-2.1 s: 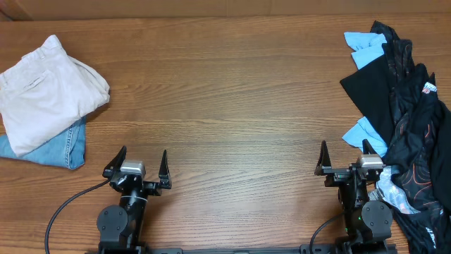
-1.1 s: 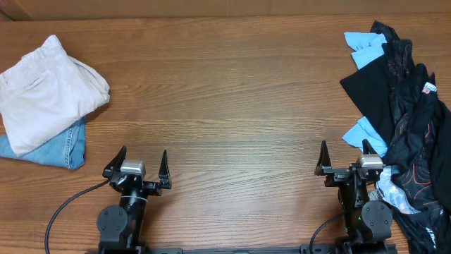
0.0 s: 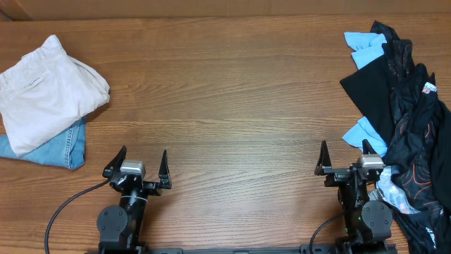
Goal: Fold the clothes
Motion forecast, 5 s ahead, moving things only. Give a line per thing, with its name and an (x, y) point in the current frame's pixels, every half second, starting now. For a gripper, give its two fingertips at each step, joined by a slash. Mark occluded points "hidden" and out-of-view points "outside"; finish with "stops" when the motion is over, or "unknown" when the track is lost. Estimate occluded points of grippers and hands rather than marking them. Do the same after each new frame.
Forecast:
black patterned jersey with logos: (414, 138) (414, 138) (414, 138) (414, 138) (414, 138) (414, 138) (409, 136) (382, 128) (341, 117) (340, 119) (338, 121)
robot's left gripper: (126, 148)/(163, 150) (119, 148)/(159, 150) (116, 135)/(157, 135) (120, 131)/(159, 131) (120, 131)/(159, 131) (120, 131)/(159, 131) (119, 131)/(159, 130) (120, 130)/(159, 130) (120, 130)/(159, 130) (131, 121)/(169, 124) (203, 109)/(233, 114)
robot's right gripper: (324, 142)/(363, 141) (332, 138)/(371, 141) (332, 112)/(373, 116) (349, 108)/(385, 120) (381, 140)/(406, 160) (386, 162)/(396, 172) (384, 161)/(384, 161) (305, 106)/(305, 106) (239, 101)/(242, 100) (256, 94)/(289, 88) (324, 105)/(362, 112)

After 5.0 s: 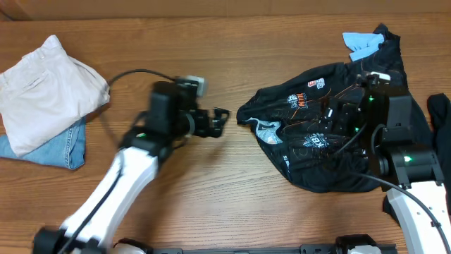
black patterned jersey with logos: (338, 121) (338, 121) (338, 121) (338, 121) (260, 99) (239, 94) stops
robot's left gripper: (199, 107)/(228, 113) (234, 123)/(260, 120) (243, 123)/(257, 119) (247, 112)/(247, 112) (159, 67)/(160, 67) (149, 127)/(173, 108) (167, 149)/(184, 136) (167, 151)/(181, 139) (174, 146)/(186, 136) (180, 146)/(188, 139) (180, 147)/(185, 143)
robot's right gripper: (323, 105)/(361, 111) (327, 110)/(365, 118) (327, 111)/(365, 118) (327, 113)/(364, 120) (328, 114)/(366, 121) (328, 115)/(366, 123) stops

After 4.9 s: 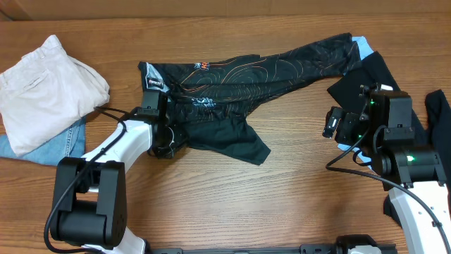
black patterned jersey with logos: (236, 95) (236, 95) (231, 101) (212, 109) (203, 112) (203, 112) (204, 115) (206, 120) (208, 126) stops
robot's left gripper: (180, 147)/(184, 144) (180, 146)/(185, 142) (172, 156)/(173, 155) (102, 150)/(103, 150) (96, 153)/(97, 153) (100, 155)/(100, 155) stops
robot's right gripper: (328, 118)/(366, 125) (328, 118)/(366, 125) (328, 119)/(366, 127) (327, 123)/(365, 130) (307, 110)/(340, 116) (289, 105)/(312, 110) (298, 122)/(298, 122) (324, 67)/(337, 69) (311, 114)/(334, 119) (301, 122)/(324, 127) (310, 123)/(310, 123)

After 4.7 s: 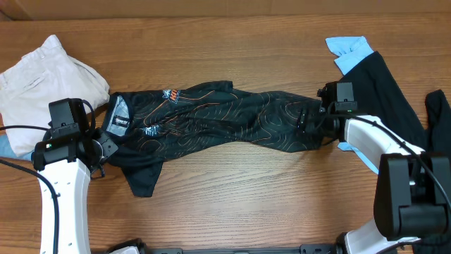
black patterned jersey with logos: (208, 126) (211, 121) (216, 124) (223, 141) (225, 145) (225, 145) (230, 134) (235, 124) stops
robot's right gripper: (300, 122)/(322, 126) (315, 108)/(315, 108) (331, 98)/(332, 98) (333, 91)/(343, 93) (318, 133)/(334, 137) (310, 142)/(324, 145) (321, 106)/(321, 106) (320, 100)/(339, 104) (315, 149)/(333, 153) (313, 157)/(330, 161) (318, 159)/(319, 160)

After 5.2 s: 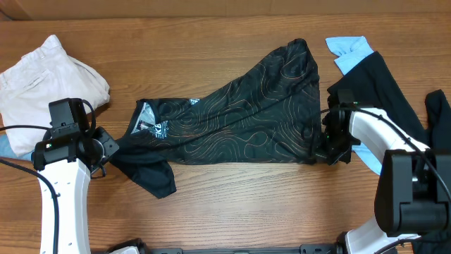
black patterned jersey with logos: (235, 122) (228, 98) (230, 106) (226, 115) (222, 43) (225, 53) (229, 79) (231, 95) (232, 103) (233, 108) (233, 103)
robot's left gripper: (103, 154)/(103, 154) (85, 111)/(85, 111) (45, 86)/(45, 86) (51, 66)/(51, 65) outside (98, 51)/(98, 51) (123, 121)/(123, 121) (127, 159)/(128, 158) (113, 168)/(113, 168) (109, 158)/(109, 158) (114, 130)/(114, 130)
robot's right gripper: (318, 162)/(318, 162) (354, 68)/(354, 68) (427, 58)/(427, 58) (399, 30)/(399, 30) outside (398, 37)/(398, 37) (368, 105)/(368, 105) (362, 147)/(363, 147) (381, 158)/(381, 158) (382, 151)/(382, 151) (370, 136)/(370, 136)

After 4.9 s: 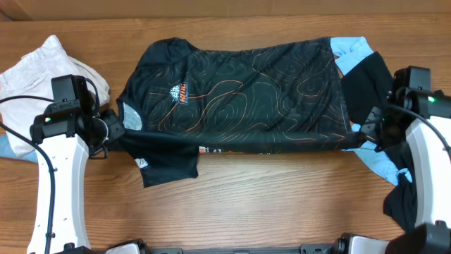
robot's left gripper: (114, 135)/(114, 135) (118, 117)/(118, 117) (124, 113)/(124, 113) (126, 107)/(126, 107) (125, 102)/(125, 102) (118, 106)/(129, 98) (120, 123)/(134, 113) (123, 131)/(138, 121) (131, 129)/(143, 122) (139, 135)/(150, 129) (137, 134)/(148, 128)
robot's right gripper: (372, 139)/(372, 139) (369, 122)/(369, 122) (362, 114)/(362, 114) (349, 112)/(349, 112) (349, 101)/(350, 102) (347, 99)/(350, 100) (345, 108)/(349, 110) (342, 116)/(350, 120) (342, 119)/(350, 123) stops

